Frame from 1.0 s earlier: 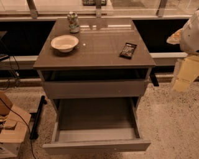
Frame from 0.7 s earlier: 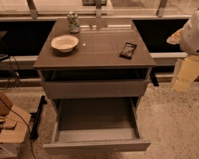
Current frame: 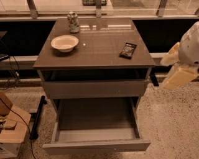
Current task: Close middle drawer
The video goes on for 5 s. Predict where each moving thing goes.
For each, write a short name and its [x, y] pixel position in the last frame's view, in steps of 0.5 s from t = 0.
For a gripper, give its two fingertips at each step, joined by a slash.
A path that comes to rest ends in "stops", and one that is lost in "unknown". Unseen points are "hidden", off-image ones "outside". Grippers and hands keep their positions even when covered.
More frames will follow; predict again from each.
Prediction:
robot gripper: [161, 63]/[162, 87] [153, 95]/[154, 101] [150, 107]/[151, 110] [148, 109]/[149, 113] [139, 117]/[140, 121] [131, 127]/[131, 130] [128, 133]/[128, 136] [124, 139]/[125, 142] [122, 143]/[122, 146] [122, 146]/[122, 149] [122, 145]/[122, 148]

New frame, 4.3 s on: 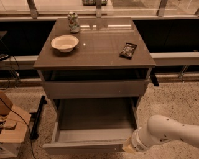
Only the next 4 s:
gray drawer: [96, 125] [96, 124] [96, 122] [96, 120] [96, 117] [96, 115] [96, 112] [96, 109] [96, 104]
robot gripper: [123, 147]/[123, 149] [122, 146]/[122, 148] [122, 145]/[122, 147] [121, 144]/[121, 146] [120, 142]/[120, 144] [119, 138]/[119, 140] [117, 133]/[118, 135] [117, 127]/[115, 133] [120, 116]/[110, 135]

